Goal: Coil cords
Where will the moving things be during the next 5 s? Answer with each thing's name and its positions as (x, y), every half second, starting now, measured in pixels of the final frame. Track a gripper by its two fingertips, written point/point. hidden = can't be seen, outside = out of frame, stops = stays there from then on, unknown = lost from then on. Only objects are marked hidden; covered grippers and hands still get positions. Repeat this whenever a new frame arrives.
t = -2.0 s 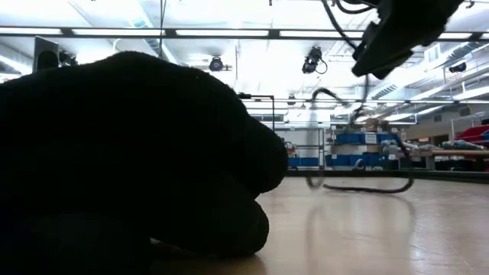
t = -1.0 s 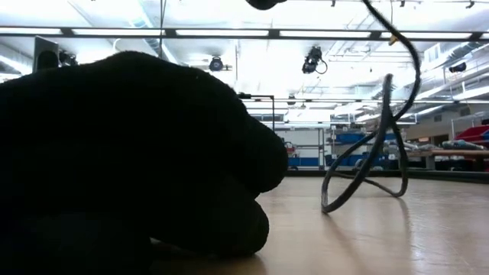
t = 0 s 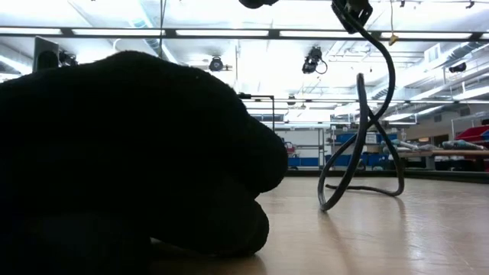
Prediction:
black cord: (366, 131) (358, 133) (351, 134) (363, 122) (405, 153) (403, 160) (387, 157) (378, 156) stops
robot's right gripper: outside outside/(278, 10) outside (329, 54)/(329, 54) outside/(365, 1) outside outside (258, 4)/(257, 22) outside/(248, 14) outside/(245, 15) (244, 5)/(244, 7)

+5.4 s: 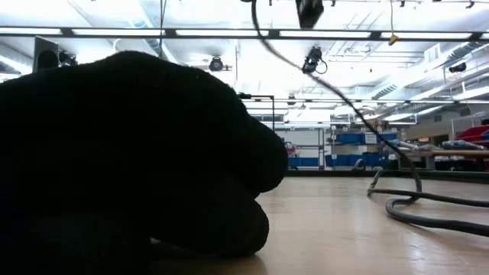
black cord: (380, 154) (403, 155) (413, 159) (379, 174) (365, 173) (366, 172) (367, 173) (368, 174) (368, 175) (366, 171) (363, 163)
robot's right gripper: outside (315, 0)/(315, 1) outside outside outside outside outside outside outside outside outside

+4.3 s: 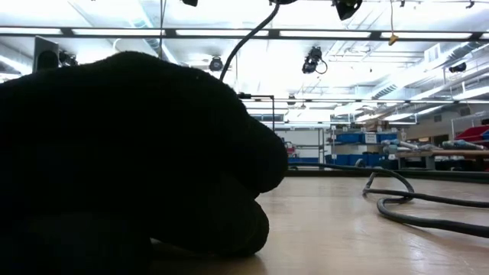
black cord: (367, 174) (364, 167) (363, 161) (364, 158) (365, 156) (366, 156) (369, 153) stops

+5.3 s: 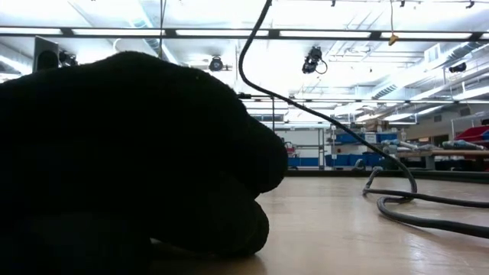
black cord: (371, 154) (372, 152) (368, 154) (366, 155) (366, 164) (367, 177) (364, 177) (362, 178) (360, 177) (363, 175) (369, 175)
robot's right gripper: outside outside outside outside outside/(369, 4) outside outside outside outside outside (339, 15)/(339, 23)

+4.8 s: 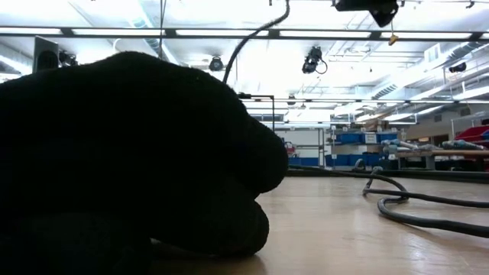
black cord: (368, 175) (370, 175) (370, 172) (371, 172) (370, 172) (370, 171) (371, 172) (373, 175) (382, 166) (382, 161) (380, 156)
robot's right gripper: outside/(338, 9) outside/(314, 6) (299, 37)/(298, 46) (297, 9)/(294, 21) (271, 22)/(270, 34) (270, 2)/(268, 15) (268, 18)/(268, 19) (286, 55)/(286, 56) (322, 41)/(322, 41) outside outside

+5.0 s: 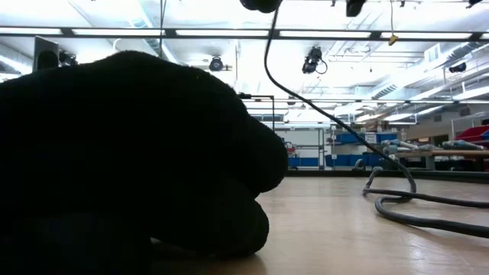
black cord: (380, 156) (367, 157) (368, 160) (373, 163) (385, 159) (394, 156) (400, 154) (405, 155) (419, 159) (416, 158) (408, 156)
robot's right gripper: outside outside outside outside (298, 2)/(298, 2) outside outside outside outside outside outside

